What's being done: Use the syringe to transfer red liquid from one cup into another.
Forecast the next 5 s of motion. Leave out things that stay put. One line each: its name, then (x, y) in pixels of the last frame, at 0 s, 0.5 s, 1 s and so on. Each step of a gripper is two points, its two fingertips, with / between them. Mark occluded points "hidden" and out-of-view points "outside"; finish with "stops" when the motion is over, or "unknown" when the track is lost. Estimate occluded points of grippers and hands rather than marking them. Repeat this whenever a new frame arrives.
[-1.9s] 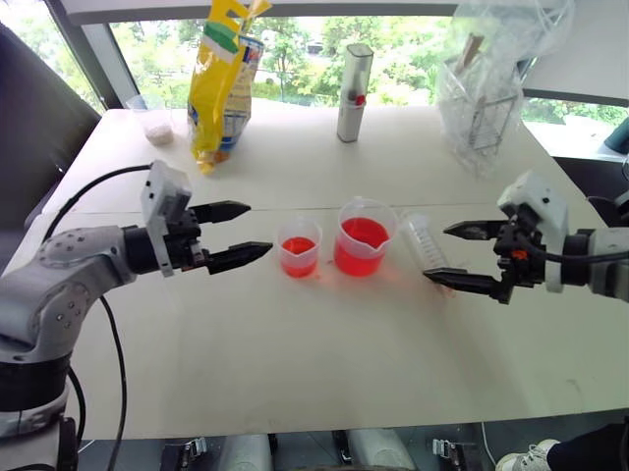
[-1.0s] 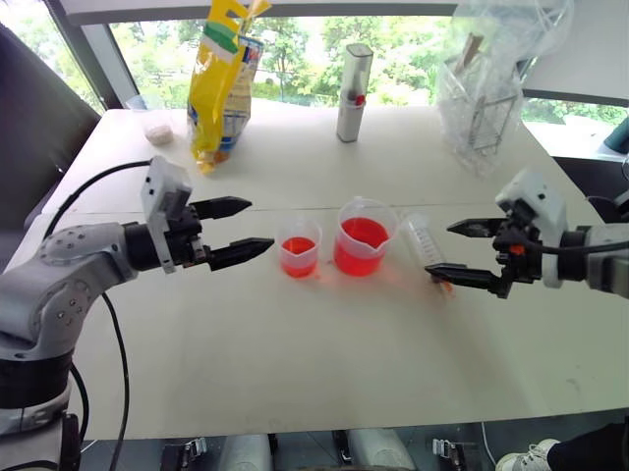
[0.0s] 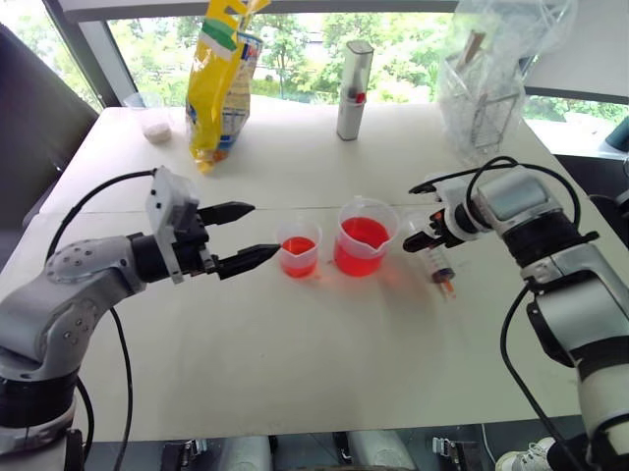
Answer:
clear plastic syringe: (427, 248) (430, 230) (418, 159) (376, 175) (360, 189) (354, 197) (356, 193) (359, 189) stops
left gripper: (255, 207)/(281, 246) (256, 199)/(282, 238) (266, 157)/(290, 197) (300, 122)/(321, 165) (328, 108)/(347, 148) (347, 123)/(365, 157) (357, 127)/(368, 147) (368, 132)/(371, 137) (368, 128)/(371, 134) (368, 126)/(371, 132) (354, 81)/(375, 115)
right gripper: (429, 222)/(403, 246) (431, 215)/(410, 230) (424, 154)/(397, 162) (384, 170)/(355, 178) (370, 181)/(340, 190) (363, 189)/(334, 200) (366, 186)/(336, 196) stops

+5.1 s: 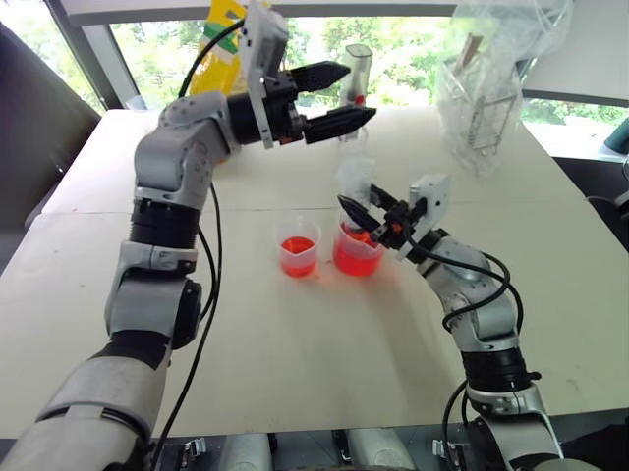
clear plastic syringe: (356, 184) (363, 142) (287, 165) (287, 186) (288, 187) (289, 188) (287, 191) (286, 191) (295, 184) (291, 177) (393, 149)
left gripper: (351, 70)/(376, 111) (274, 79)/(302, 115) (225, 91)/(258, 128) (246, 92)/(275, 128) (273, 114)/(292, 138) (286, 130)/(290, 138) (284, 139)/(288, 146) (282, 142)/(286, 149) (258, 112)/(288, 151) (216, 130)/(246, 162) (243, 155)/(270, 190)
right gripper: (367, 184)/(337, 195) (371, 141)/(340, 155) (297, 164)/(268, 183) (296, 182)/(270, 200) (297, 182)/(272, 201) (297, 183)/(271, 201) (292, 182)/(267, 201) (290, 181)/(264, 199) (300, 169)/(274, 186) (298, 163)/(270, 180) (398, 138)/(373, 146)

